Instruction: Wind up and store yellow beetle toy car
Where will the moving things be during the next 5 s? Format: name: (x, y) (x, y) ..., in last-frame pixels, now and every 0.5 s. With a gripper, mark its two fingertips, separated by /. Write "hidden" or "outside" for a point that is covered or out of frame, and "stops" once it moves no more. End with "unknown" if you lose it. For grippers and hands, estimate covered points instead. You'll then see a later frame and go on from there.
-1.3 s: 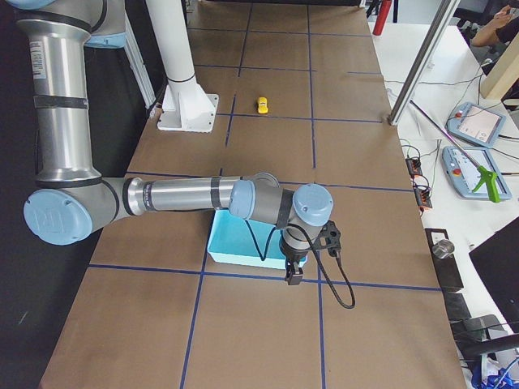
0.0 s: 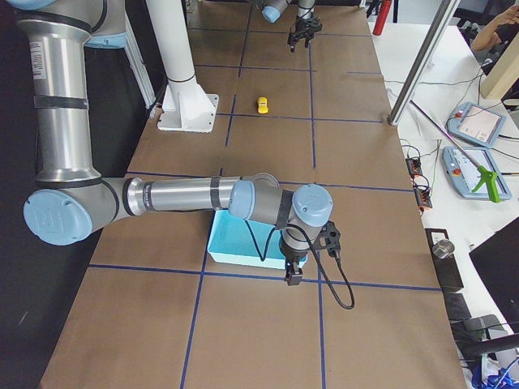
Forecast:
yellow beetle toy car: (263, 105) (263, 105) (263, 105) (263, 105) (263, 105) (263, 105) (263, 105) (263, 105) (263, 105) (268, 106) (277, 108)
robot's left gripper: (304, 55)/(292, 59) (301, 74)/(286, 76) (286, 91)/(269, 92) (278, 98)/(260, 98) (277, 101)/(259, 101) (272, 106)/(255, 106) (269, 111)/(252, 110) (269, 112)/(252, 112) (266, 114)/(255, 114) (269, 114)/(260, 113) (279, 117)/(269, 116)

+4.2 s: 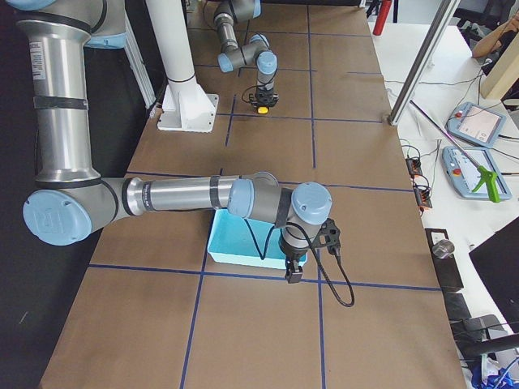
yellow beetle toy car: (263, 105) (271, 107) (277, 109) (277, 111) (278, 113) (279, 115) (280, 115) (279, 115) (278, 115) (278, 111) (278, 107)
robot's left gripper: (265, 114)/(256, 114) (272, 114)/(262, 113) (281, 119)/(271, 118) (280, 123)/(270, 122) (279, 125)/(269, 124) (282, 125)/(272, 124) (282, 126)/(272, 125) (282, 126)/(272, 125) (280, 125)/(271, 124) (280, 121)/(270, 120) (279, 117)/(270, 116)

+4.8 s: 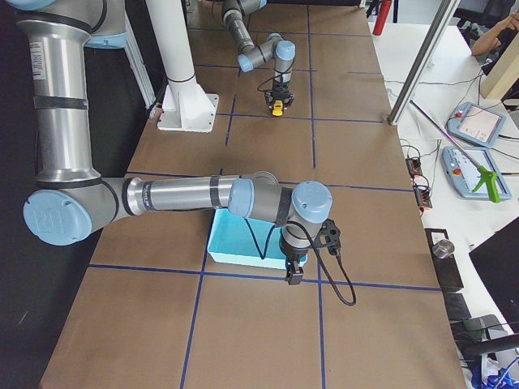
robot's left gripper: (279, 118)/(270, 117) (280, 115)/(270, 114) (280, 112)/(271, 111) (279, 110)/(270, 109) (280, 110)/(269, 109) (283, 109)/(267, 107) (284, 104)/(268, 103) (294, 94)/(278, 93) (305, 80)/(289, 82) (312, 58)/(298, 62) (310, 27)/(300, 32)

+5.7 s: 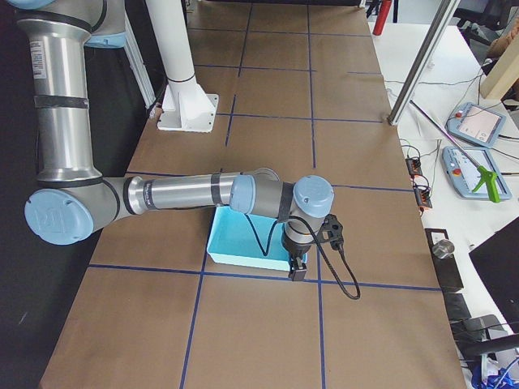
robot's right gripper: (286, 246)/(292, 276) (286, 245)/(292, 274) (285, 246)/(288, 276) (285, 246)/(288, 275) (286, 245)/(290, 275) (288, 242)/(292, 271) (291, 222)/(301, 248) (277, 182)/(294, 200) (266, 170)/(287, 179) (258, 178)/(280, 183) (257, 189)/(279, 192)

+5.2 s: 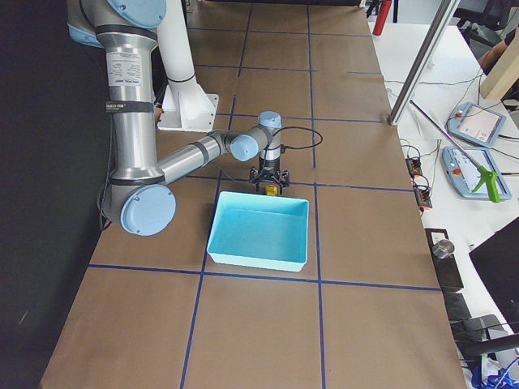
yellow beetle toy car: (271, 192) (271, 192) (270, 191) (270, 187) (269, 183) (264, 194) (263, 210) (262, 225) (261, 236) stops
robot's right gripper: (259, 191)/(280, 194) (259, 194)/(280, 196) (261, 196)/(278, 198) (265, 191)/(276, 192) (264, 176)/(274, 177) (258, 193)/(270, 194) (254, 216)/(266, 217) (254, 230)/(266, 231) (257, 237)/(269, 239) stops

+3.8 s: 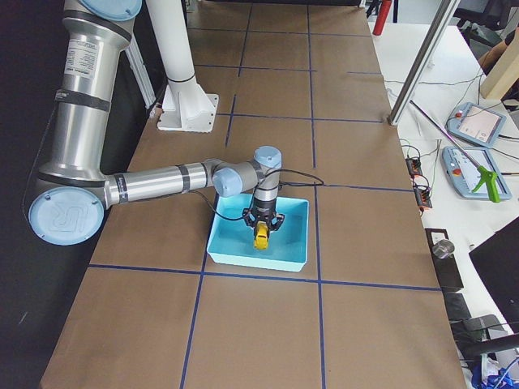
robot's right gripper: (256, 235)/(267, 237) (258, 238)/(269, 240) (257, 236)/(268, 238) (256, 234)/(270, 236) (253, 218)/(272, 221) (251, 222)/(271, 232) (249, 252)/(260, 273) (252, 260)/(249, 289) (266, 253)/(259, 282) (276, 251)/(270, 280) (277, 252)/(271, 281)

